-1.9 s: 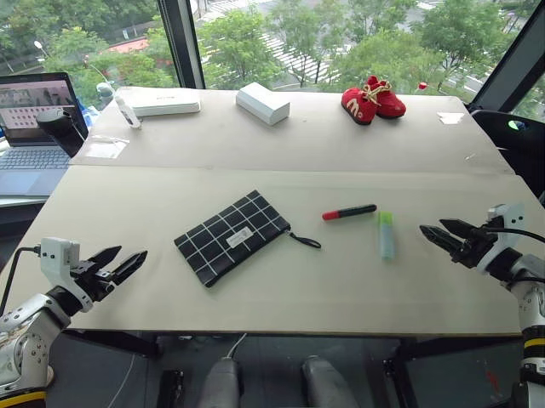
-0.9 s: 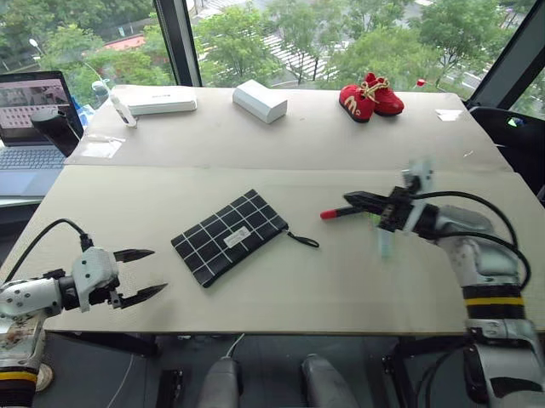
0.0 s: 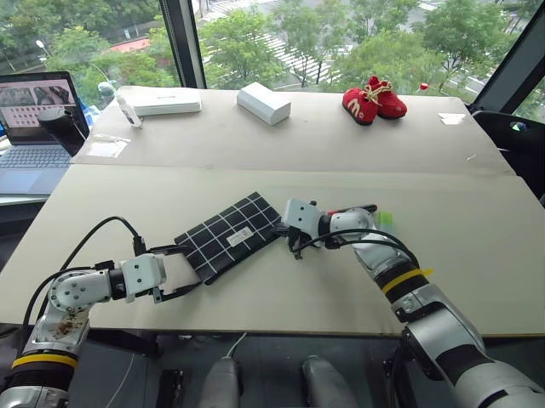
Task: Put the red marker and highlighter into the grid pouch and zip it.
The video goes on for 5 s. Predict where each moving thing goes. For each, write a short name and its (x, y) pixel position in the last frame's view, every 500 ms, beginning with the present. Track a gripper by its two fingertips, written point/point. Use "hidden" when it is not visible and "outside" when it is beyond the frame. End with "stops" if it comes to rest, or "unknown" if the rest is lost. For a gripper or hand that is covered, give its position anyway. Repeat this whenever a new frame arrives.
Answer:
black grid pouch: (232, 238) (237, 241) (237, 241) (237, 239) (239, 232) (241, 227) (242, 227) (242, 226) (244, 225) stops
left gripper: (193, 247)/(203, 282) (216, 238)/(225, 271) (228, 235)/(238, 268) (240, 249)/(243, 261) (246, 247)/(247, 251) (248, 242)/(248, 245) (249, 240)/(250, 243) (251, 238)/(252, 242) (252, 237)/(253, 241) (247, 231)/(248, 234) (236, 227)/(238, 231)
right gripper: (272, 228)/(270, 231) (278, 229)/(275, 232) (278, 229)/(275, 232) (278, 227)/(276, 230) (294, 196)/(288, 202) (308, 196)/(300, 206) (297, 209)/(291, 217) (286, 221)/(281, 229) (254, 246)/(251, 251) (283, 254)/(278, 269) (359, 228)/(342, 237)

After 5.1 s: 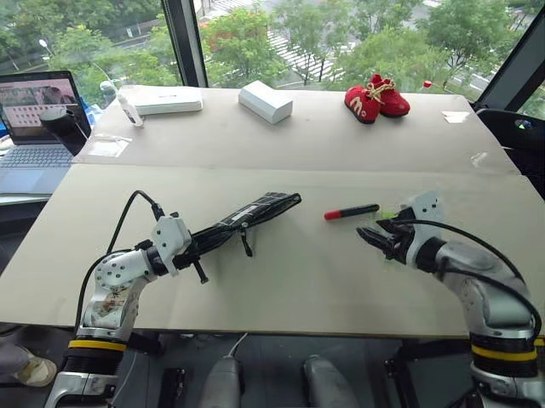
black grid pouch: (244, 221) (244, 221) (243, 219) (246, 220) (247, 220) (250, 223) (251, 225) (250, 228) stops
green highlighter: (386, 235) (386, 235) (387, 231) (386, 215) (350, 189) (316, 212) (313, 218) (302, 219) (293, 219) hidden hidden
left gripper: (234, 227)/(236, 230) (233, 226)/(235, 229) (231, 222)/(233, 226) (233, 221)/(235, 225) (234, 222)/(236, 226) (238, 225)/(240, 229) (239, 230)/(241, 234) (241, 240)/(242, 243) stops
right gripper: (376, 222)/(356, 229) (384, 229)/(366, 236) (389, 231)/(375, 237) (392, 218)/(379, 224) (359, 184)/(349, 201) (321, 202)/(319, 220) (317, 208)/(315, 224) (304, 210)/(304, 226) (284, 216)/(284, 230) (265, 224)/(265, 238) (327, 189)/(320, 214)

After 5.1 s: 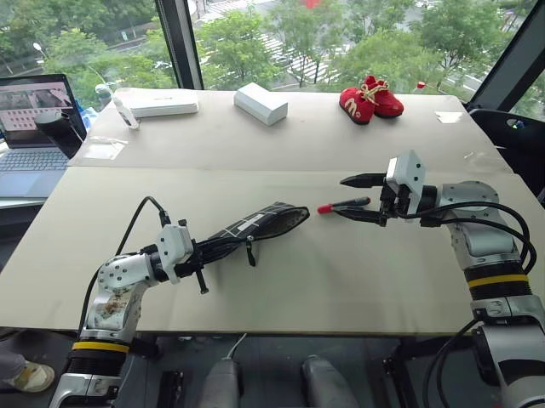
red-capped black marker: (344, 206) (344, 206) (344, 206) (346, 210) (358, 229) (342, 240) (349, 209) (317, 212) (309, 227) (307, 220) hidden
right gripper: (340, 182)/(331, 209) (342, 191)/(333, 214) (336, 196)/(328, 217) (334, 203)/(326, 220) (341, 217)/(336, 227) (325, 233)/(322, 244) (332, 204)/(328, 215) (297, 209)/(296, 222) (287, 224)/(289, 236) (284, 217)/(285, 229) (250, 218)/(253, 228)

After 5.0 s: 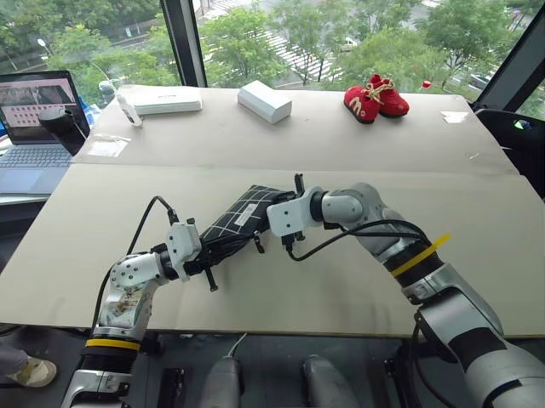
black grid pouch: (248, 223) (250, 232) (254, 233) (255, 226) (261, 222) (261, 224) (268, 225) (270, 229) (260, 232) (262, 232) (265, 233)
left gripper: (249, 236)/(250, 240) (248, 240)/(249, 243) (248, 239)/(248, 242) (248, 233)/(249, 236) (254, 230)/(255, 234) (253, 232)/(254, 235) (259, 233)/(260, 236) (260, 237)/(261, 240) (249, 240)/(250, 243) stops
right gripper: (250, 218)/(253, 228) (244, 235)/(247, 245) (249, 234)/(250, 243) (254, 228)/(256, 237) (265, 224)/(267, 233) (270, 220)/(272, 230) (279, 217)/(281, 228) (282, 214)/(283, 226) (270, 214)/(271, 226) (300, 219)/(301, 230) (324, 229)/(322, 240)

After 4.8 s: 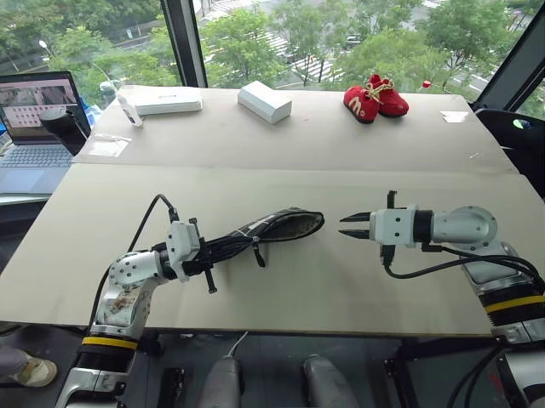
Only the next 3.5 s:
black grid pouch: (262, 233) (270, 232) (272, 232) (272, 232) (272, 232) (272, 232) (272, 231) (292, 236)
left gripper: (250, 239)/(250, 242) (256, 236)/(257, 239) (259, 235)/(260, 239) (260, 238)/(260, 241) (260, 240)/(261, 243) (261, 243)/(262, 246) (261, 242)/(262, 245) (276, 241)/(276, 244)
right gripper: (339, 220)/(338, 231) (302, 243)/(299, 252) (275, 247)/(273, 255) (261, 247)/(260, 251) (288, 241)/(287, 245) (335, 233)/(334, 236) (344, 241)/(338, 256) (383, 251)/(377, 268)

